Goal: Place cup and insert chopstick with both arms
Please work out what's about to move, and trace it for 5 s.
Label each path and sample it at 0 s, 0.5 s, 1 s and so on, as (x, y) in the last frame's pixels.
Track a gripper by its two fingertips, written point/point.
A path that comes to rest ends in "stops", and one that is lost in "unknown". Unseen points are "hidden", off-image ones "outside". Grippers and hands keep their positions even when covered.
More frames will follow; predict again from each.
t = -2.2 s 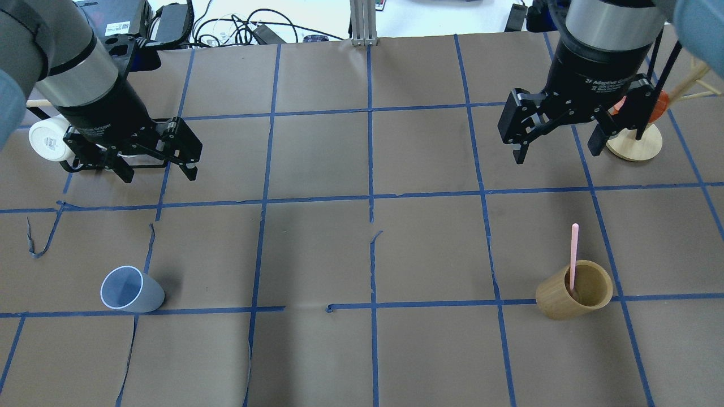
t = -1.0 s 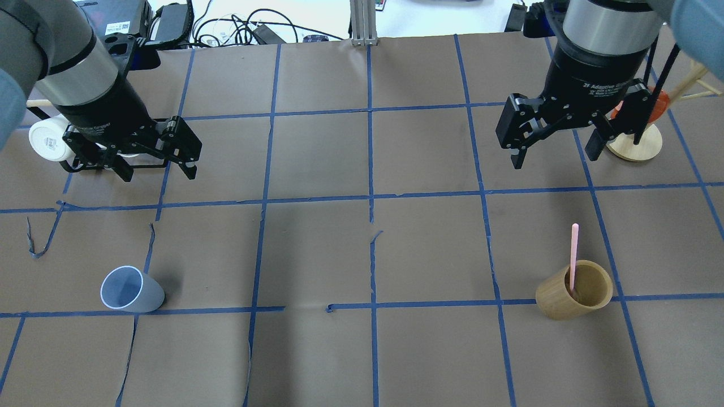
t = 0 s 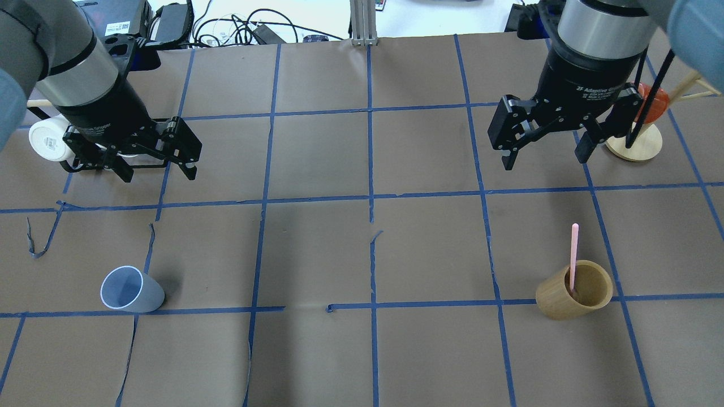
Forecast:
robot's left gripper: (133, 178)/(192, 175) (133, 178)/(191, 175) (146, 176)/(200, 174) (166, 189)/(213, 190) (157, 197)/(201, 203) (131, 204)/(175, 213) (131, 219)/(174, 226) (141, 226)/(170, 231) (137, 225)/(164, 228) (129, 232)/(157, 231) (129, 247)/(153, 245)
robot's right gripper: (510, 165)/(577, 159) (502, 176)/(567, 170) (512, 184)/(566, 168) (542, 197)/(590, 179) (549, 216)/(593, 197) (556, 233)/(594, 219) (559, 238)/(584, 229) (562, 239)/(579, 233) (563, 240)/(577, 234) (563, 249)/(576, 244) (565, 249)/(576, 245)

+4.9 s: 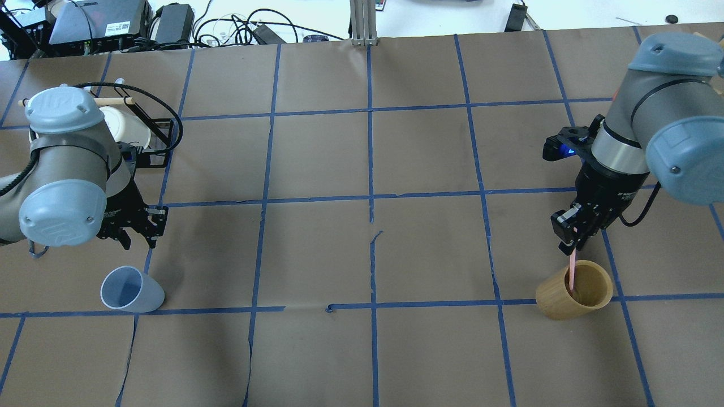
light blue cup: (132, 289) (132, 289) (132, 289) (132, 289) (132, 289) (132, 290) (131, 291) (134, 281) (201, 235) (268, 205) (332, 203)
pink chopstick: (572, 266) (567, 268) (571, 267) (581, 262) (585, 250) (587, 242) (586, 239) (588, 227) (589, 228) (596, 228) (614, 226)
robot's left gripper: (128, 244)/(154, 242) (140, 248)/(143, 247) (142, 246)/(142, 246) (141, 244)/(141, 244) (128, 250)/(148, 249) (122, 282)/(162, 279) (129, 292)/(148, 291) (145, 280)/(147, 279) (207, 219)/(209, 218) (290, 183)/(291, 182) (345, 185)/(346, 184)
robot's right gripper: (565, 250)/(576, 246) (570, 245)/(574, 243) (575, 241)/(579, 239) (587, 228)/(591, 226) (592, 215)/(596, 213) (593, 207)/(598, 205) (592, 203)/(597, 202) (595, 191)/(600, 189) (596, 189)/(600, 188) (607, 186)/(612, 184) (624, 181)/(630, 180)

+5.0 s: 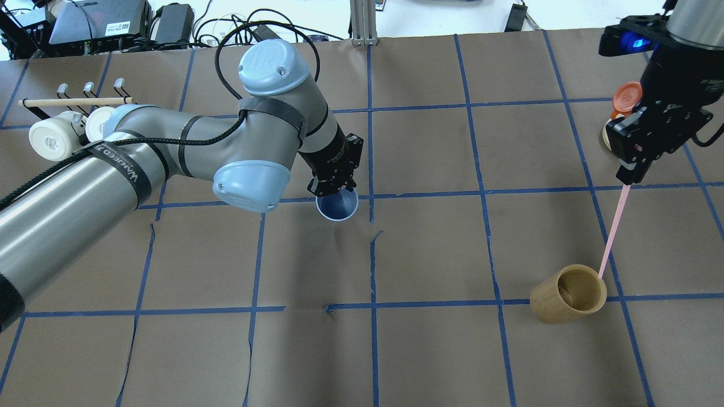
light blue cup: (337, 202) (366, 218) (379, 228) (377, 216) stops
pink chopstick: (615, 226) (610, 213) (599, 185) (575, 134) (539, 109) (498, 92) (418, 142) (399, 177) (393, 189) (387, 205) (405, 203)
robot's left gripper: (348, 186)/(349, 185) (379, 203)/(380, 202) (391, 215)/(394, 211) (376, 213)/(399, 184) (316, 191)/(355, 163) (235, 187)/(290, 175) (172, 187)/(237, 182) (150, 156)/(214, 153) (156, 144)/(218, 142) (166, 134)/(226, 131) (153, 127)/(213, 122)
robot's right gripper: (624, 181)/(630, 179) (622, 167)/(627, 165) (609, 133)/(614, 132) (596, 94)/(601, 93) (573, 61)/(579, 60) (485, 63)/(491, 62) (420, 124)/(426, 124) (399, 162)/(405, 161) (386, 174)/(391, 174) (382, 177)/(396, 177) (366, 176)/(421, 173)

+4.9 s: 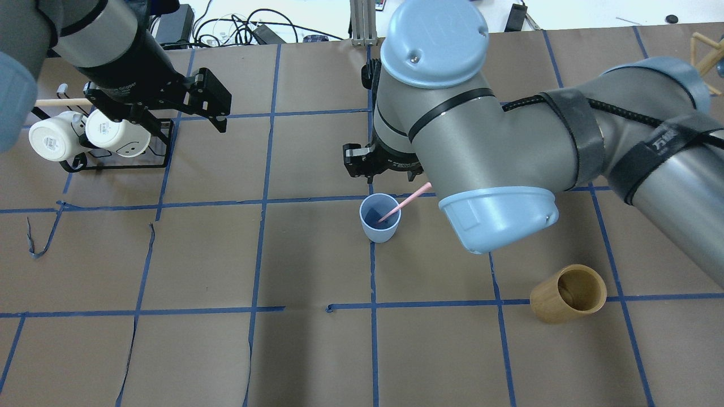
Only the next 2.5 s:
robot's left gripper: (155, 128)/(215, 123) (148, 127)/(208, 121) (136, 125)/(195, 118) (129, 126)/(188, 118) (135, 131)/(194, 123) (135, 132)/(194, 123)
robot's right gripper: (368, 176)/(417, 174) (379, 199)/(438, 196) (395, 244)/(461, 240) (424, 229)/(491, 230) (485, 184)/(551, 186) (498, 185)/(563, 186)

